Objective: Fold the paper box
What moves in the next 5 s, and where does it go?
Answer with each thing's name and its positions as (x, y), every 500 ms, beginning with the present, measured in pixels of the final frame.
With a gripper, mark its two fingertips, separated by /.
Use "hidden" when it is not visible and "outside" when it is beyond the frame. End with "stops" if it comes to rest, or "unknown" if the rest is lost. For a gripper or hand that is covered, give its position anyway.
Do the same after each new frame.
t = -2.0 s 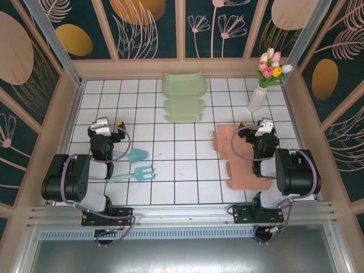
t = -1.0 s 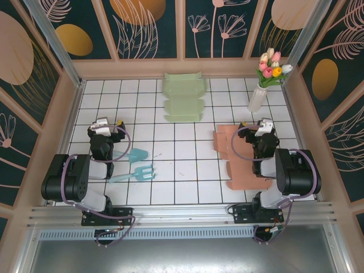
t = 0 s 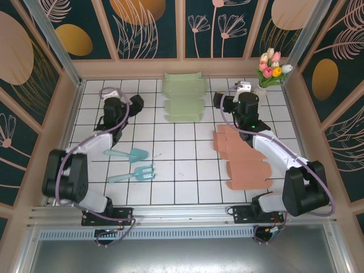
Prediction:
green paper box: (184, 97) (184, 97) (183, 99) (178, 113) (181, 136) (180, 138) (181, 137) stops
robot's left gripper: (125, 105)/(138, 98) (156, 103)/(166, 99) (162, 107)/(169, 104) (162, 118)/(163, 118) (156, 142)/(165, 140) (153, 118)/(162, 115) (155, 120)/(162, 119) (154, 112)/(155, 112) stops
robot's right gripper: (219, 93)/(239, 95) (213, 100)/(233, 100) (211, 100)/(230, 99) (208, 102)/(227, 101) (199, 107)/(219, 104) (204, 108)/(224, 105) (201, 114)/(221, 110) (188, 108)/(201, 93) (190, 107)/(193, 93) (194, 110)/(195, 101) (196, 112)/(197, 106)

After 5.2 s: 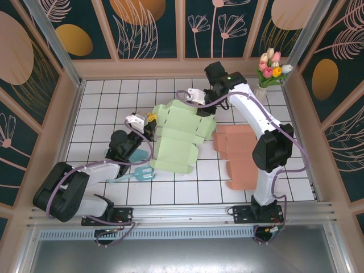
green paper box: (181, 135) (181, 137) (181, 140) (182, 139) (185, 136) (186, 133) (187, 131) stops
robot's left gripper: (155, 114)/(155, 115) (154, 114)/(156, 115) (135, 110)/(142, 110) (146, 106)/(152, 106) (163, 109)/(168, 109) (165, 110)/(172, 110) (169, 124)/(175, 125) (176, 119)/(180, 120) (161, 114)/(165, 114) (168, 115)/(172, 115) (157, 120)/(162, 120)
robot's right gripper: (198, 113)/(198, 109) (200, 113)/(200, 113) (196, 114)/(196, 114) (197, 120)/(197, 120) (199, 115)/(199, 115) (202, 114)/(202, 114) (206, 111)/(206, 111) stops

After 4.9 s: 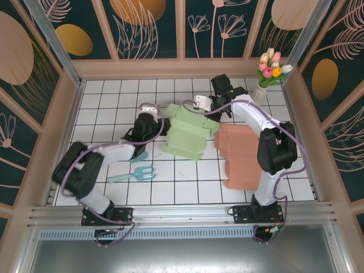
robot's left gripper: (164, 119)/(168, 119) (139, 130)/(145, 130) (146, 131)/(152, 132) (149, 129)/(156, 129) (157, 128)/(163, 129) (162, 128)/(168, 130) (163, 126)/(169, 127) (166, 124)/(172, 125) (168, 128)/(173, 130) (172, 127)/(177, 129) (172, 124)/(177, 125)
robot's right gripper: (206, 114)/(206, 114) (200, 116)/(200, 116) (197, 111)/(197, 111) stops

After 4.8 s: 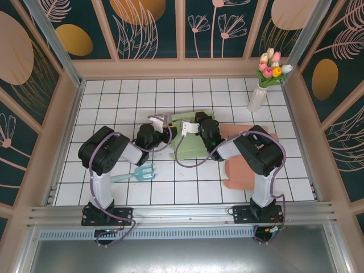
green paper box: (192, 134) (190, 134) (189, 133) (187, 133) (186, 133) (186, 132) (182, 132) (179, 132) stops
robot's left gripper: (171, 125)/(177, 126) (171, 122)/(177, 123) (169, 119)/(169, 119) (167, 118)/(168, 118) (160, 120)/(168, 120) (166, 119)/(167, 119) (164, 120)/(166, 120) stops
robot's right gripper: (197, 113)/(197, 113) (198, 113)/(198, 113) (196, 113)/(196, 113) (194, 113)/(194, 113) (193, 113)/(193, 113) (193, 113)/(193, 113) (194, 116)/(195, 112) (201, 108)/(206, 104) (191, 102)/(201, 102) (183, 110)/(192, 111) (186, 114)/(195, 115)

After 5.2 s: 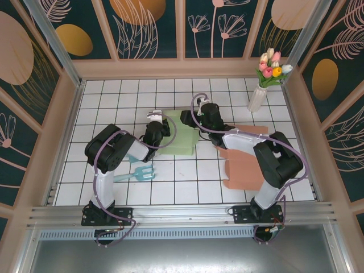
robot's right gripper: (183, 113)/(192, 114) (181, 117)/(189, 117) (191, 120)/(199, 120) (196, 121)/(206, 122) (185, 120)/(194, 119) (182, 123)/(191, 121) (194, 126)/(205, 123) (211, 124)/(220, 118) (204, 126)/(212, 118) (200, 126)/(207, 118) (194, 126)/(199, 119)

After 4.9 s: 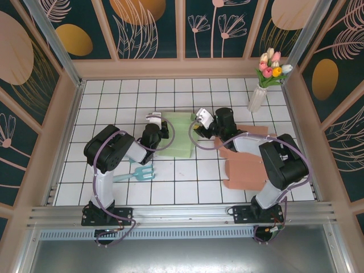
robot's left gripper: (163, 120)/(164, 120) (163, 120)/(164, 120) (162, 120)/(164, 120) (164, 120)/(165, 120) (164, 120)/(165, 120) (164, 120)/(165, 120) (165, 120)/(166, 120) (166, 117)/(167, 117) (177, 98)/(178, 99) (178, 115)/(178, 116) (183, 131)/(182, 132)
robot's right gripper: (195, 126)/(201, 118) (189, 126)/(193, 120) (188, 118)/(194, 114) (195, 111)/(196, 111) (194, 112)/(201, 110) (196, 114)/(199, 113) (196, 116)/(203, 114) (206, 117)/(217, 115) (231, 129)/(250, 128) (242, 135)/(259, 134) (241, 135)/(258, 135)

